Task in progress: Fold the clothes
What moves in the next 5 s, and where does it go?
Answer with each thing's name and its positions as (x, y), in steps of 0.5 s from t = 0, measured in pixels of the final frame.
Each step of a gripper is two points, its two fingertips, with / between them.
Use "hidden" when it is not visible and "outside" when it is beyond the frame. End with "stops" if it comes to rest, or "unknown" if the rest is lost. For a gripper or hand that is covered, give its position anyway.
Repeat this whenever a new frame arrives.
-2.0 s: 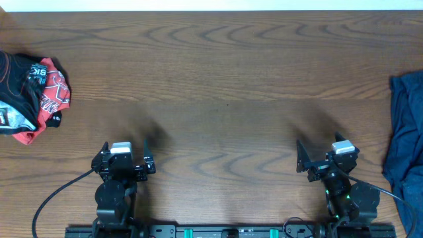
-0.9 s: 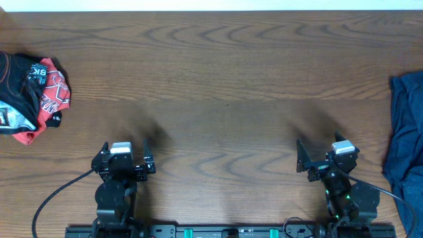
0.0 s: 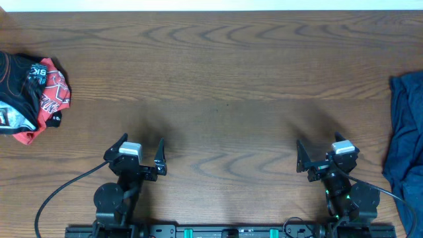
robot's left gripper: (128, 134)/(163, 140) (126, 129)/(159, 129) (151, 112)/(180, 113) (155, 113)/(183, 115) (140, 108)/(172, 112) (137, 108)/(170, 112) (137, 108)/(170, 112) (137, 108)/(170, 112) (137, 109)/(170, 113) (140, 110)/(172, 113) (143, 109)/(174, 112)
robot's right gripper: (299, 140)/(334, 133) (299, 140)/(334, 133) (299, 140)/(334, 133) (299, 140)/(334, 133) (299, 140)/(334, 133) (298, 138)/(330, 133) (298, 120)/(330, 121) (291, 111)/(321, 116) (341, 105)/(370, 119) (403, 107)/outside (420, 124)/outside

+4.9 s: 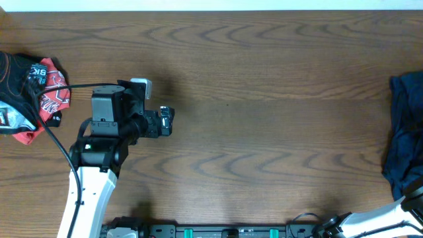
navy blue shorts: (411, 139) (411, 139) (411, 139) (411, 139) (411, 139) (411, 139) (411, 139) (406, 136) (396, 133) (387, 130) (382, 121)
dark blue garment: (407, 149) (407, 149) (407, 149) (407, 149) (407, 149) (407, 149) (407, 149) (401, 147) (380, 139) (359, 132) (350, 129)
robot's right gripper: (412, 128)/outside outside outside (407, 119)/outside (422, 117)/outside outside outside (411, 123)/(411, 123) (396, 77)/(396, 77) (413, 79)/(413, 79) outside

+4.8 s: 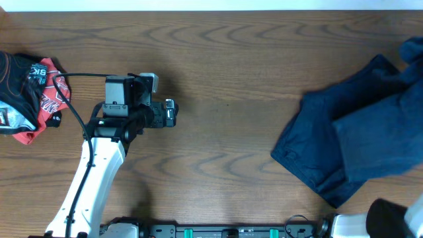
navy blue shorts: (387, 126) (374, 111) (338, 93) (290, 87) (261, 98) (242, 106) stops
dark blue garment: (350, 129) (350, 129) (350, 129) (350, 129) (350, 129) (350, 129) (350, 129) (350, 129) (349, 132) (363, 138) (380, 144)
robot's right gripper: outside outside (335, 23)/(335, 23) (249, 42)/(249, 42) (207, 72)/(215, 69) (257, 53)/(279, 52) (321, 77)/(321, 77) (317, 104)/(317, 104) (342, 109)/(342, 109) (344, 116)/(344, 116) (406, 137)/(406, 137)

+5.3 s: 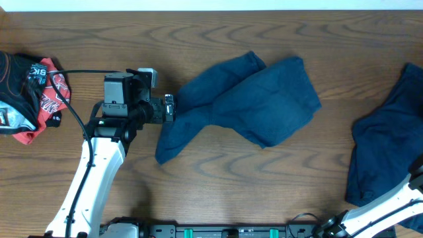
dark blue garment: (391, 149) (391, 151) (391, 153) (399, 151) (408, 149) stops
robot's left gripper: (147, 99)/(176, 101) (147, 98)/(176, 101) (147, 98)/(176, 100) (147, 98)/(176, 100) (147, 98)/(176, 100) (147, 96)/(176, 99) (147, 96)/(176, 99) (141, 100)/(172, 101) (146, 104)/(175, 104) (159, 110)/(185, 108) (160, 107)/(186, 105)
robot's right gripper: outside (381, 113)/(381, 113) (335, 125)/(335, 125) (354, 134)/(354, 134) outside outside (360, 98)/(360, 98) (295, 87)/(323, 95) (294, 77)/(323, 78) (280, 75)/(307, 74) (272, 52)/(297, 50)

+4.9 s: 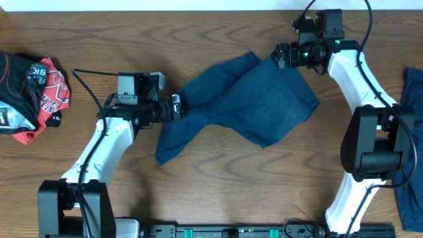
navy blue shorts: (241, 104) (240, 104) (238, 104) (238, 104) (238, 104) (248, 100) (284, 94) (278, 95) (271, 112) (312, 119) (334, 102)
robot's right gripper: (272, 54)/(298, 52) (253, 57)/(264, 56) (264, 68)/(280, 67) (264, 66)/(277, 65) (265, 72)/(265, 72) (300, 38)/(300, 38) (336, 18)/(336, 18) (301, 6)/(301, 6) (329, 42)/(329, 42) (395, 32)/(395, 32) (362, 13)/(362, 13)

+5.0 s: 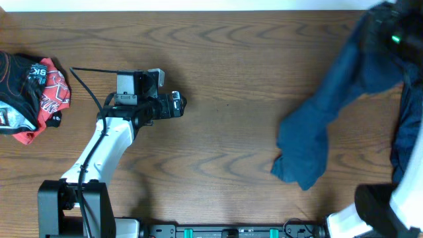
navy blue shorts: (334, 102) (279, 109) (268, 116) (257, 123) (239, 128) (229, 130) (230, 129) (232, 129) (236, 130) (231, 124) (219, 114)
robot's left gripper: (160, 102)/(186, 101) (160, 102)/(186, 101) (159, 90)/(185, 88) (159, 80)/(185, 76) (159, 80)/(185, 76) (156, 81)/(182, 76) (155, 104)/(180, 97) (147, 104)/(170, 94) (170, 106)/(174, 104) (175, 83)/(175, 83) (154, 66)/(155, 66)
robot's right gripper: (362, 13)/(362, 13) (263, 37)/(263, 37) (245, 68)/(245, 68) (218, 98)/(218, 98) (208, 109)/(220, 100) (225, 97)/(242, 87) (239, 87)/(256, 79) (238, 87)/(257, 79) (238, 86)/(256, 78) (235, 88)/(252, 81) (207, 107)/(223, 98)

